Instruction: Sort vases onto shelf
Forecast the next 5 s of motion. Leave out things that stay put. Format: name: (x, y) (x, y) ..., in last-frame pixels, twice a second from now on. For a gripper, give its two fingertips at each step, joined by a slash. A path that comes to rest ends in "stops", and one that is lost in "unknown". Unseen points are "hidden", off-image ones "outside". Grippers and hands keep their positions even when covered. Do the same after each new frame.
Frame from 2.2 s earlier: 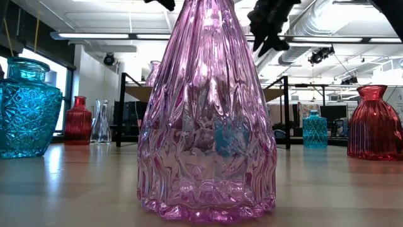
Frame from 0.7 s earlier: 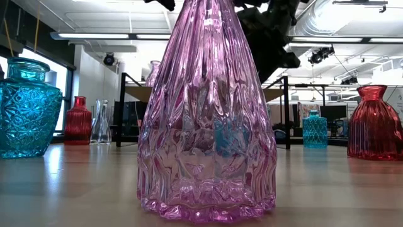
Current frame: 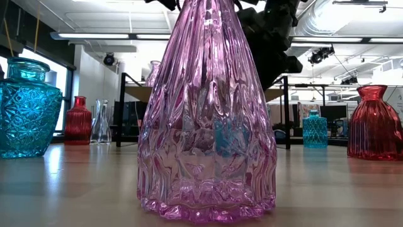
small teal glass vase: (251, 127) (251, 127) (256, 116) (262, 105) (258, 100) (253, 93) (245, 74) (236, 63) hidden hidden hidden
robot's right gripper: (251, 90)/(257, 94) (250, 100)/(256, 103) (256, 102)/(256, 102) (256, 80)/(256, 80) (253, 75)/(253, 75) (249, 69)/(249, 69) (243, 52)/(243, 52) (238, 40)/(238, 40) (233, 43)/(233, 43) (230, 49)/(231, 49) (228, 58)/(228, 58)

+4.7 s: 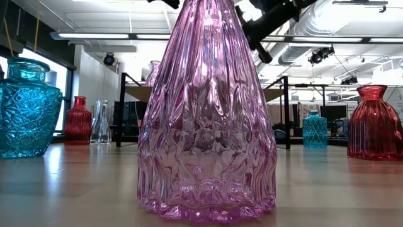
robot's right gripper: (227, 54)/(227, 54) (227, 60)/(227, 60) (227, 64)/(227, 64) (226, 66)/(227, 67) (225, 65)/(227, 67) (225, 56)/(227, 59) (240, 45)/(242, 49) (239, 51)/(242, 55) (226, 70)/(229, 74) (214, 92)/(218, 96) (212, 103)/(216, 106)

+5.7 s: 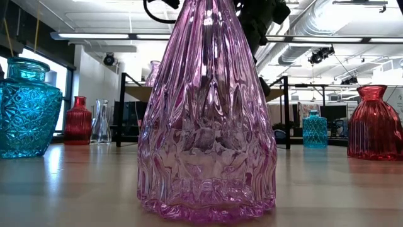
robot's right gripper: (212, 111)/(213, 112) (217, 107)/(217, 107) (212, 72)/(212, 72) (224, 59)/(224, 59) (255, 54)/(255, 54) (250, 51)/(250, 51) (222, 46)/(222, 46) (201, 46)/(201, 46) (199, 56)/(199, 56) (200, 67)/(200, 67) (199, 70)/(199, 70)

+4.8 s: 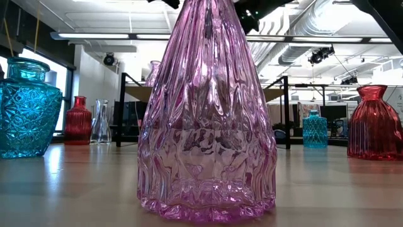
robot's right gripper: (200, 68)/(200, 68) (198, 70)/(198, 70) (197, 71)/(197, 71) (196, 70)/(198, 71) (196, 67)/(197, 69) (191, 58)/(192, 60) (191, 62)/(193, 63) (187, 70)/(189, 72) (187, 70)/(189, 72) (184, 69)/(187, 71) (192, 72)/(194, 73)

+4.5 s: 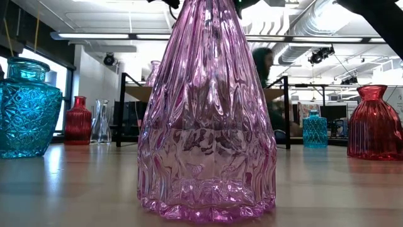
robot's right gripper: (184, 69)/(187, 71) (192, 72)/(194, 73) (191, 77)/(193, 79) (191, 74)/(194, 76) (217, 69)/(220, 71) (243, 56)/(246, 56) (246, 40)/(248, 41) (268, 26)/(270, 28) (294, 33)/(295, 36) (302, 51)/(302, 53) (306, 63)/(306, 65)

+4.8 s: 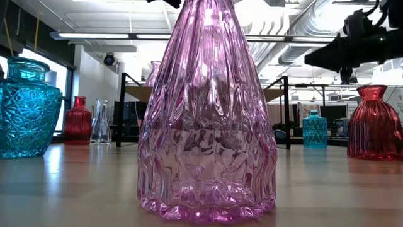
robot's left gripper: (177, 7)/(178, 5) (177, 7)/(178, 5) (177, 7)/(178, 5) (177, 7)/(178, 4) (165, 11)/(167, 8) (125, 20)/(126, 18) (64, 28)/(65, 26) (20, 49)/(21, 44) (24, 72)/(24, 68) (35, 78)/(36, 77) (41, 78)/(42, 76)
robot's right gripper: (305, 59)/(305, 61) (307, 75)/(307, 76) stops

